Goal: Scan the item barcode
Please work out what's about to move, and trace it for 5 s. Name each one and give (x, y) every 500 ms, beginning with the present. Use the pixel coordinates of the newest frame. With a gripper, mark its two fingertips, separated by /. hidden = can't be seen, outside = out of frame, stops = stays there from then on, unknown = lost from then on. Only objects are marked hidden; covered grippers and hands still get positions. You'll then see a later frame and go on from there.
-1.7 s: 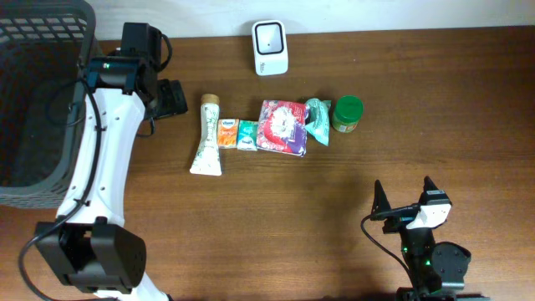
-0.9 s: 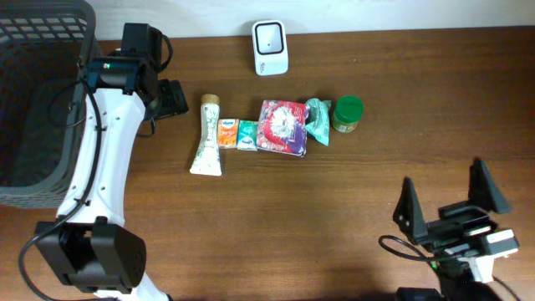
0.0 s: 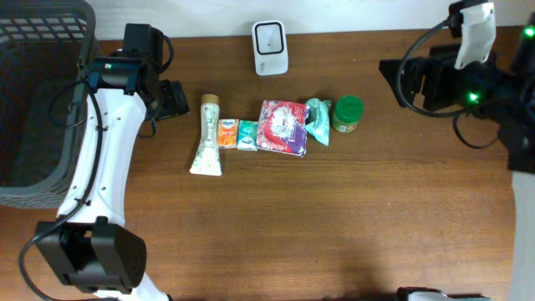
green-lidded jar: (347, 114) (347, 114) (347, 114) (347, 114) (347, 114) (347, 114) (347, 114) (347, 114) (347, 114) (348, 116) (355, 106)
robot's right gripper: (381, 65)/(425, 54) (378, 84)/(420, 84) (339, 80)/(378, 78) (335, 86)/(374, 85) (343, 83)/(385, 82) (342, 84)/(384, 84) (337, 86)/(378, 86) (338, 92)/(376, 95) (334, 99)/(371, 101) (335, 112)/(364, 114) (328, 68)/(350, 71)

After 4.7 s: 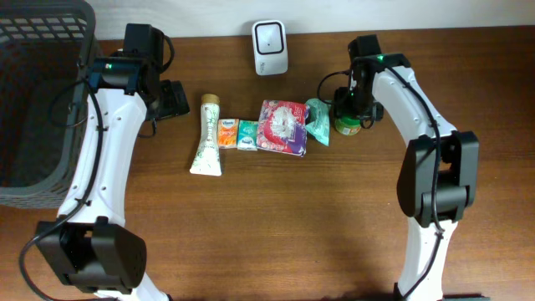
green-lidded jar: (349, 118) (359, 99) (360, 124) (361, 116) (363, 109) (297, 48) hidden (530, 112) (523, 130) stops
mint green wipes pouch: (318, 120) (318, 120) (318, 120) (318, 120) (318, 120) (318, 120) (318, 120) (318, 120) (318, 120) (318, 120) (342, 134)
robot's right gripper: (339, 115)/(362, 117) (348, 93)/(373, 95) (342, 108)/(380, 108) (342, 122)/(378, 125) (349, 126)/(371, 128) (269, 2)/outside (278, 24)/(297, 22) (522, 102)/outside (527, 104)/outside (329, 106)/(350, 110) (353, 128)/(362, 129)

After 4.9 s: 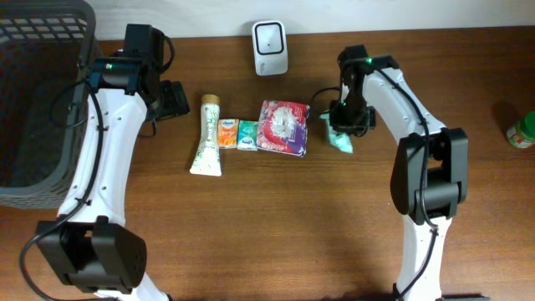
mint green wipes pouch: (338, 133) (360, 140) (355, 137) (350, 134) (346, 130) (349, 127) (349, 128) (346, 133) (342, 138) (341, 140) (335, 126)
robot's right gripper: (339, 133)/(343, 133) (336, 132)/(361, 131) (360, 94)/(391, 103) (353, 127)/(373, 137) (322, 143)/(346, 145) (348, 110)/(368, 120) (343, 118)/(358, 125) (346, 135)/(351, 136) (343, 140)/(357, 151) (326, 137)/(363, 131) (336, 144)/(340, 144)

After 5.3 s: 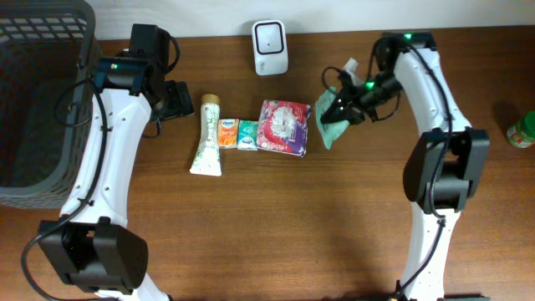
mint green wipes pouch: (331, 117) (280, 36) (270, 37) (339, 64) (484, 116) (490, 125) stops
red and purple soft pack: (283, 127) (283, 127) (283, 127) (283, 127) (283, 127) (283, 128) (286, 130) (361, 137) (319, 138) (321, 135) (327, 126)
robot's right gripper: (324, 122)/(325, 122) (245, 37)/(246, 37) (257, 31)/(259, 32) (336, 42)/(337, 43) (497, 120)/(519, 132) (338, 101)/(371, 110) (289, 138)/(295, 141) (379, 134)/(380, 134) (308, 118)/(347, 109) (333, 133)/(341, 138) (340, 115)/(367, 116)

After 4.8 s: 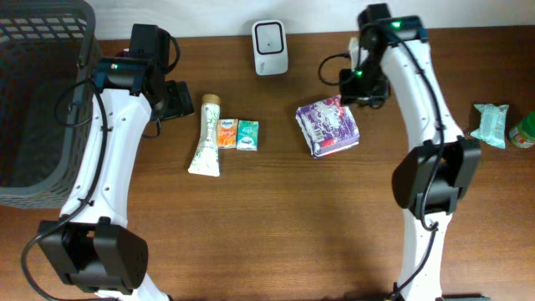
red and purple soft pack: (328, 126) (325, 126) (345, 124) (325, 132) (304, 94) (324, 43) (412, 78) (483, 106) stops
robot's right gripper: (342, 104)/(359, 104) (340, 130)/(340, 130) (338, 127)/(347, 126) (347, 121)/(373, 123) (315, 145)/(315, 145) (256, 48)/(256, 48) (457, 68)/(457, 68) (392, 66)/(419, 80) (247, 130)/(266, 135) (252, 137)/(252, 137) (305, 84)/(306, 84)

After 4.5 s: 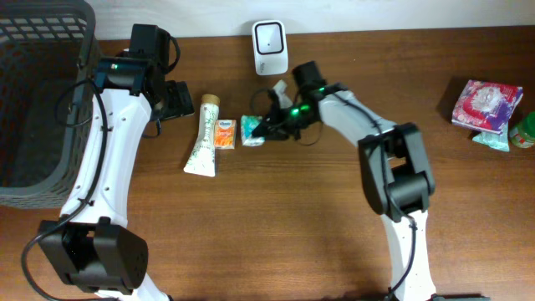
red and purple soft pack: (487, 106) (487, 106) (487, 106) (482, 104) (470, 97) stops
teal tissue packet: (252, 130) hidden hidden hidden (497, 122) stops
orange tissue packet: (225, 135) (225, 135) (225, 135) (225, 135) (225, 135) (225, 135) (225, 135) (256, 121) (294, 104) (357, 92) (457, 88)
robot's right gripper: (252, 137)/(252, 137) (305, 84)/(306, 84) (291, 35)/(291, 35) outside (491, 108)/(507, 117) (388, 64)/(414, 81) (224, 124)/(244, 126) (232, 139)/(232, 139) (288, 100)/(288, 100) (296, 22)/(296, 22) (404, 27)/(404, 27)

